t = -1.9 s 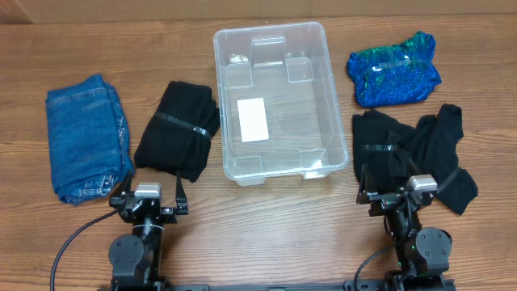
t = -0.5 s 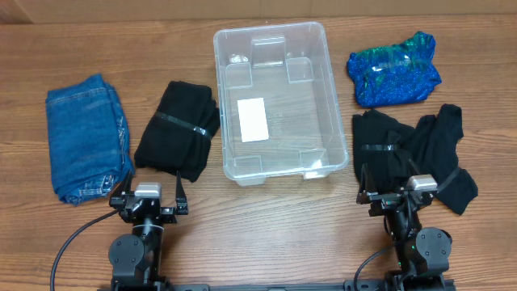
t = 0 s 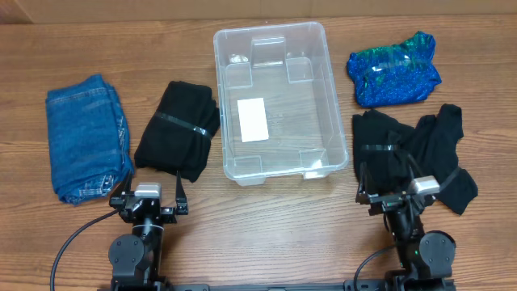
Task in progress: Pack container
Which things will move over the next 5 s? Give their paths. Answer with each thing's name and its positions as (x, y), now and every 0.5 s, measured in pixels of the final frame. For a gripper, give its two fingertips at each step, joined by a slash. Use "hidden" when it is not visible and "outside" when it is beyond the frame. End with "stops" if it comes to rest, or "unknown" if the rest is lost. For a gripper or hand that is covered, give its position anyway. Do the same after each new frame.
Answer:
blue sequined garment: (394, 72) (394, 72) (394, 72) (394, 72) (394, 72) (393, 72) (395, 68) (402, 58) (409, 47) (341, 43) (269, 53)
robot's right gripper: (363, 164)/(406, 157) (370, 154)/(416, 141) (376, 70)/(425, 71) (414, 56)/(454, 70) (431, 52)/(466, 68) (415, 65)/(448, 76) (405, 84)/(433, 93) (412, 84)/(416, 86) (425, 49)/(428, 51) (374, 23)/(378, 25) (278, 52)/(282, 54)

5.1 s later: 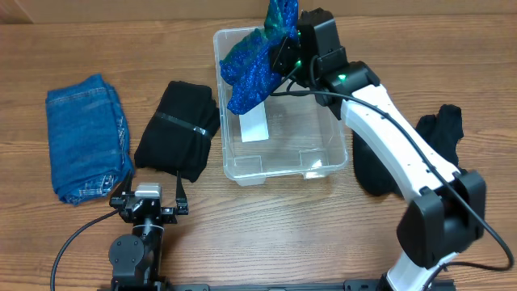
blue sequined garment: (258, 59) (257, 63) (258, 67) (262, 74) (269, 82) stops
robot's right gripper: (275, 54)/(278, 56) (269, 61)/(273, 63) (269, 70)/(284, 73) (284, 81)/(310, 75) (297, 37)/(297, 37) (285, 62)/(285, 62) (290, 59)/(297, 58) (358, 112)/(359, 112) (367, 145)/(367, 145) (352, 157)/(352, 157) (365, 160)/(365, 160)

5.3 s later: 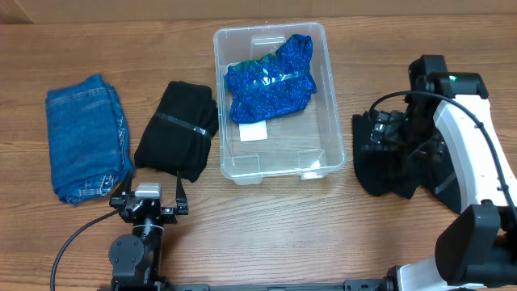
small black cloth bundle: (385, 153) (383, 154) (381, 155) (380, 156) (380, 156) (379, 156) (378, 157) (379, 157) (381, 155) (373, 147) (324, 111)
robot's right gripper: (378, 144)/(419, 157) (377, 158)/(418, 167) (356, 156)/(390, 167) (348, 150)/(379, 166) (372, 143)/(411, 155) (369, 161)/(406, 173) (369, 166)/(406, 178) (373, 163)/(412, 170) (370, 168)/(394, 177) (393, 138)/(395, 138) (348, 96)/(349, 97)

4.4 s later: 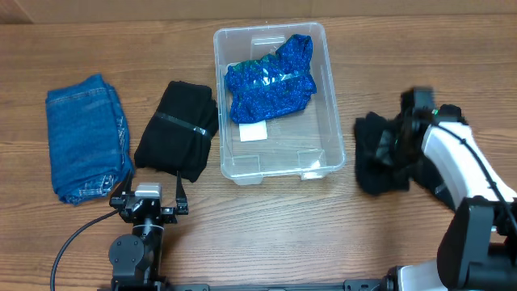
small black cloth bundle: (383, 154) (334, 118) (287, 110) (258, 132) (254, 136) stops
long black cloth bundle: (439, 158) (439, 158) (439, 158) (439, 158) (439, 158) (439, 158) (439, 158) (439, 158) (438, 158) (439, 156) (440, 134)
robot's right gripper: (386, 162)/(388, 163) (373, 96)/(375, 96) (281, 116)/(282, 116) (256, 139)/(257, 139) (254, 145)/(257, 146) (239, 142)/(270, 140) (321, 100)/(365, 102) (475, 112)/(514, 141) (435, 141)/(469, 164) (427, 158)/(446, 174) (445, 131)/(446, 132)

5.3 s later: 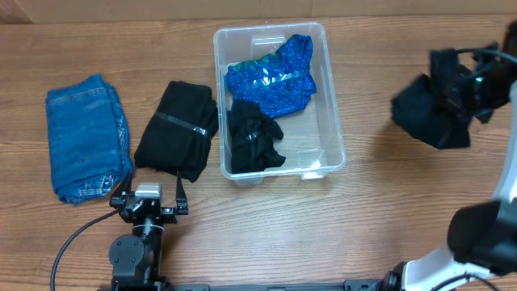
long black cloth bundle: (434, 103) (305, 91) (291, 121) (295, 129) stops
robot's left gripper: (132, 171)/(177, 172) (132, 171)/(177, 172) (132, 171)/(177, 172) (132, 171)/(177, 172) (132, 171)/(177, 172) (132, 171)/(177, 172) (132, 171)/(177, 172) (143, 164)/(189, 173) (141, 108)/(184, 116) (127, 120)/(164, 119) (149, 129)/(175, 128)
robot's right gripper: (434, 106)/(435, 107) (317, 101)/(319, 100) (298, 126)/(300, 126) (305, 133)/(306, 133) (294, 140)/(325, 134) (305, 112)/(338, 108) (403, 98)/(449, 110) stops

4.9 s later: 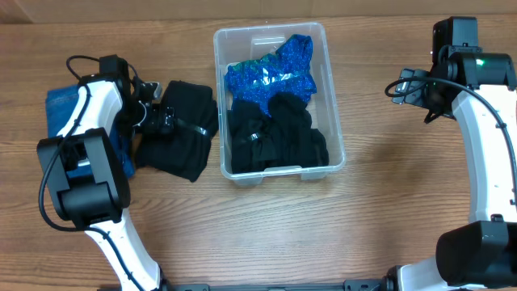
large folded black garment: (179, 130) (169, 88) (202, 42) (321, 73) (279, 63) (286, 58) (294, 52) (292, 61) (282, 80) (279, 95) (287, 103)
robot's left gripper: (144, 130)/(176, 129) (157, 122)/(159, 122) (195, 36)/(197, 36) (306, 72)/(308, 74) (279, 56)/(282, 56) (296, 76)/(299, 76) (290, 40)/(293, 40) (287, 47)/(290, 47) (284, 48)/(287, 48) (293, 78)/(295, 77) (283, 97)/(285, 96)

